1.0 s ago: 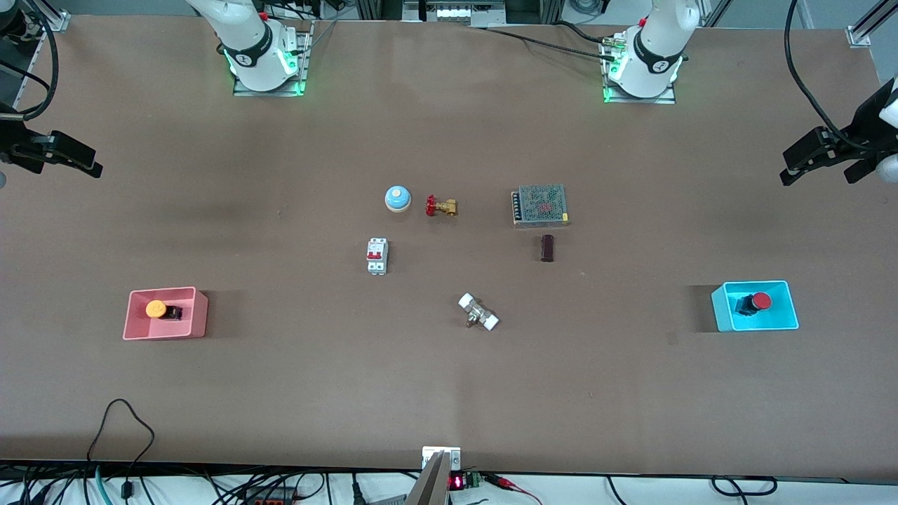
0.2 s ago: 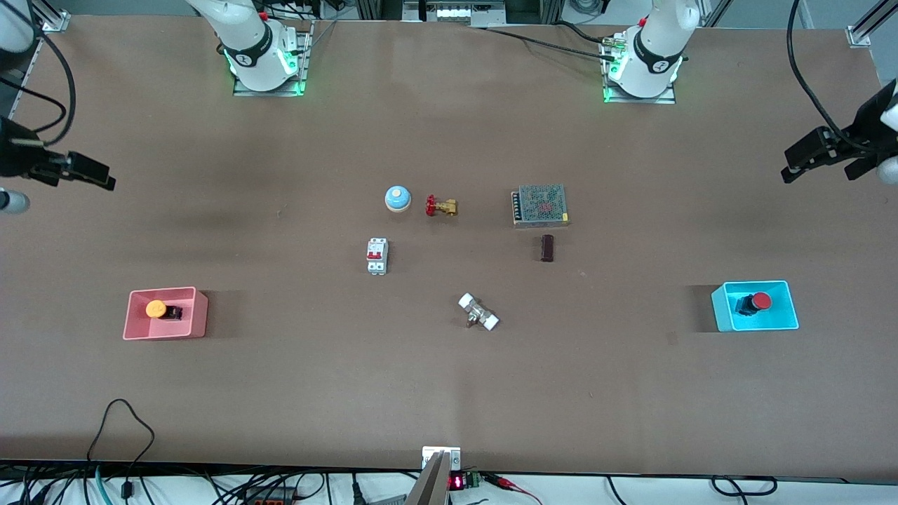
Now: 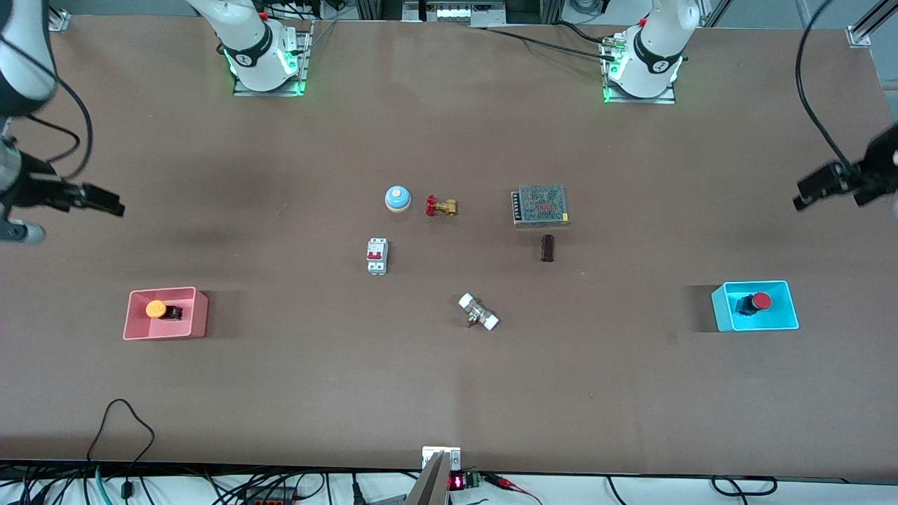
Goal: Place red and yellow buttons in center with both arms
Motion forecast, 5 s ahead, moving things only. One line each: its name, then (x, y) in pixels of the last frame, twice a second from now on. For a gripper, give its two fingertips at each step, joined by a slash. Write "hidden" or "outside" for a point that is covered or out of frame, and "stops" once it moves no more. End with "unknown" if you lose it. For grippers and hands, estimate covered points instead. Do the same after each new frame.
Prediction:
yellow push button: (163, 310) (163, 310) (163, 310) (163, 310) (163, 310) (163, 310) (162, 311) (150, 316) (138, 307) (201, 297) (272, 294)
red push button: (755, 303) (755, 303) (755, 303) (755, 303) (755, 303) (763, 305) (775, 291) (698, 281) (622, 278) (596, 280) (592, 278)
robot's left gripper: (798, 204)/(854, 200) (796, 270)/(845, 268) (765, 299)/(807, 297) (745, 299)/(783, 297) (746, 298)/(770, 297) (759, 302)/(776, 302) (773, 283)/(793, 283) (690, 273)/(708, 272) (612, 272)/(629, 268) (589, 274)/(604, 270) (581, 273)/(605, 268)
robot's right gripper: (69, 205)/(118, 210) (102, 267)/(147, 271) (122, 304)/(163, 303) (137, 309)/(177, 308) (140, 310)/(180, 308) (148, 310)/(179, 307) (156, 311)/(172, 309) (145, 317)/(162, 314) (127, 307)/(145, 304) (201, 295)/(219, 293) (269, 293)/(286, 292)

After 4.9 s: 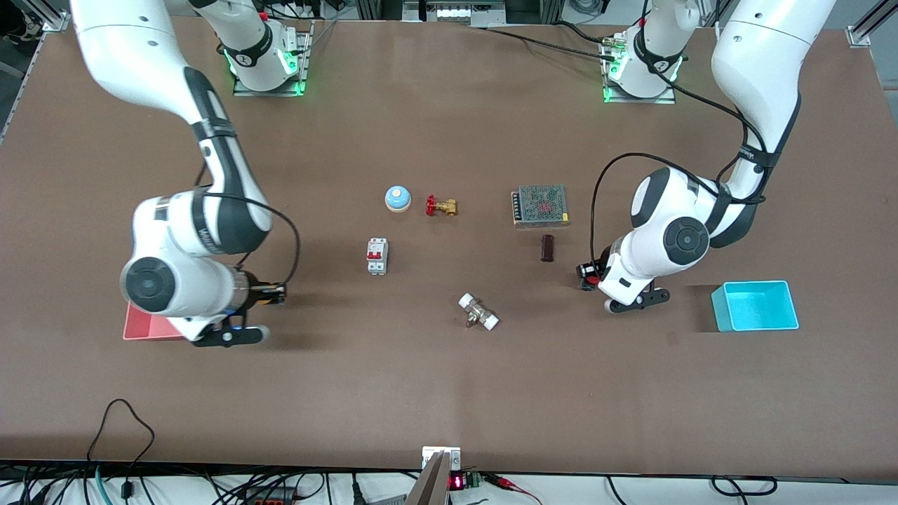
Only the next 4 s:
yellow push button: (268, 295) (295, 290) (321, 285) stops
robot's left gripper: (583, 273)/(604, 268) (603, 278)/(637, 270) (673, 261)/(717, 253) (737, 233)/(787, 224) (745, 224)/(797, 216) (782, 195)/(839, 188) (800, 172)/(857, 167) (791, 170)/(849, 167) (789, 170)/(848, 167)
robot's right gripper: (261, 294)/(277, 293) (302, 292)/(319, 291) (315, 288)/(331, 288) (309, 286)/(335, 287) (279, 297)/(320, 299) (211, 269)/(257, 275) (124, 253)/(171, 264) (33, 217)/(84, 225) (57, 200)/(110, 204)

